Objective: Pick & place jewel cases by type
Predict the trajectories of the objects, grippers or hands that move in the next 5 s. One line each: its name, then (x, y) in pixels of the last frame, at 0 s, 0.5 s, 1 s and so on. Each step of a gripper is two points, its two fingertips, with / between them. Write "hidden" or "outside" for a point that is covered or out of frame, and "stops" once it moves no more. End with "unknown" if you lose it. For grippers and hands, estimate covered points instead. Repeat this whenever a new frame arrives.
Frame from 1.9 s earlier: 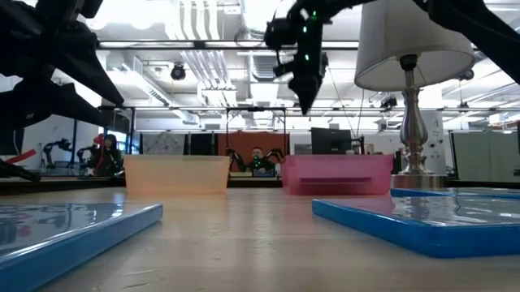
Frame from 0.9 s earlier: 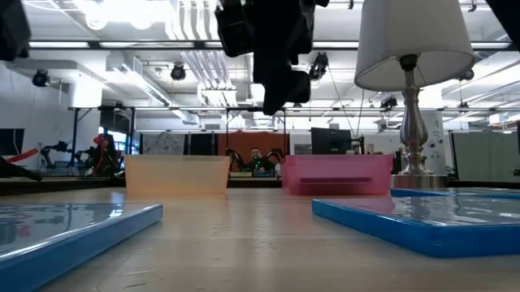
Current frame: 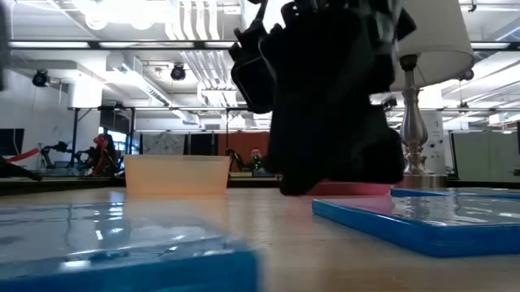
blue plastic disc case: (106, 242) (160, 225) (203, 211) (202, 208) (197, 181) (187, 141) (205, 75) (190, 122) (178, 166) (173, 189) (173, 189)
robot's left gripper: outside (83, 249)/(83, 249) (78, 218)/(78, 218) (105, 218)/(105, 218) (104, 225)/(104, 225) (118, 144)/(118, 144) outside outside outside outside (132, 50)/(138, 21)
robot's right gripper: (276, 170)/(284, 184) (229, 186)/(252, 208) (255, 164)/(279, 181) (243, 212)/(268, 232) (175, 122)/(196, 166) (189, 143)/(192, 148) (198, 76)/(198, 77) (181, 128)/(184, 131) (168, 137)/(182, 151) (240, 93)/(260, 103) (388, 104)/(401, 113)

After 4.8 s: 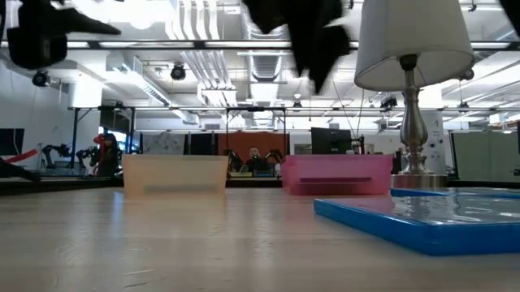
blue plastic disc case: (439, 220) (439, 220) (418, 220) (276, 216) (236, 215) (259, 199) (249, 167) (225, 80) (200, 109) (178, 161) (173, 184)
robot's left gripper: (120, 29)/(124, 2) (160, 72)/(168, 39) (191, 151)/(204, 121) (106, 171)/(121, 149) (90, 205)/(120, 174) (145, 247)/(177, 217) (150, 218)/(175, 191) (78, 48)/(92, 12) outside outside outside
robot's right gripper: (299, 84)/(315, 97) (458, 112)/(497, 131) outside (336, 131)/(387, 208) (312, 168)/(334, 189) (302, 186)/(318, 241) (229, 120)/(249, 167) (222, 72)/(222, 72) (182, 113)/(182, 114) (185, 144)/(200, 158) (265, 89)/(284, 96)

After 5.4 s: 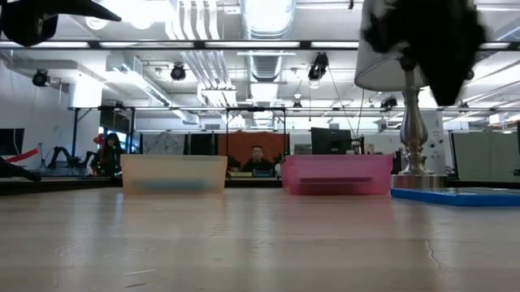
blue plastic disc case: (466, 196) (465, 197) (454, 198) (429, 201) (373, 204) (195, 208) (53, 211) (53, 211) (53, 211) (50, 211) (46, 210)
robot's left gripper: (123, 16)/outside (131, 20)/outside (133, 22)/outside (114, 63)/(125, 39) (181, 137)/(196, 119) (192, 171)/(209, 156) (55, 164)/(65, 152) outside outside outside outside
robot's right gripper: (431, 112)/(442, 110) (512, 169)/(513, 169) (453, 195)/(454, 195) (429, 142)/(429, 142) (481, 194)/(482, 194) (388, 173)/(389, 173) (316, 142)/(322, 151) (185, 142)/(195, 154) (132, 154)/(160, 185) (104, 176)/(139, 219) (92, 159)/(127, 209)

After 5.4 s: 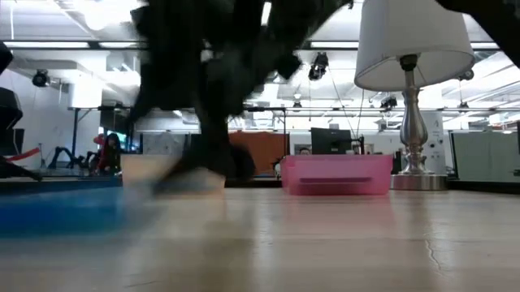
blue plastic disc case: (42, 210) (97, 207) (98, 202) (88, 189) (132, 148) (165, 129) (173, 135) (177, 169) (177, 177) stops
robot's left gripper: outside outside outside outside/(20, 201) outside outside (84, 28)/(88, 3) (91, 49)/(95, 28) (120, 16)/outside outside (165, 6)/outside
robot's right gripper: (114, 133)/(146, 177) (178, 180)/(211, 193) (152, 230)/(188, 248) (63, 146)/(95, 193) (112, 158)/(116, 162) (188, 88)/(188, 89) (173, 127)/(178, 133) (212, 133)/(233, 143) (271, 6)/(281, 28) outside outside

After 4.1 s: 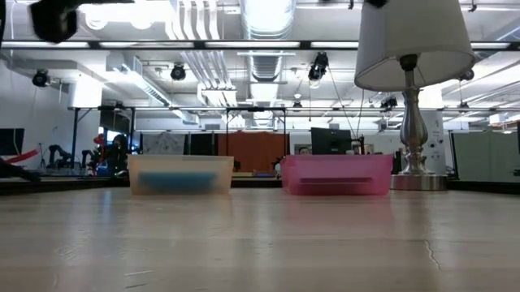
robot's left gripper: (133, 1)/outside outside (155, 16)/outside (118, 116)/(114, 99) (113, 68)/(103, 49) (110, 62)/(98, 43) (112, 64)/(100, 45) (120, 72)/(110, 55) (131, 80)/(123, 72) stops
robot's right gripper: outside/(313, 15) outside outside/(397, 2) (425, 93)/(410, 111) (424, 51)/(408, 73) (429, 51)/(411, 73) (429, 54)/(411, 76) stops

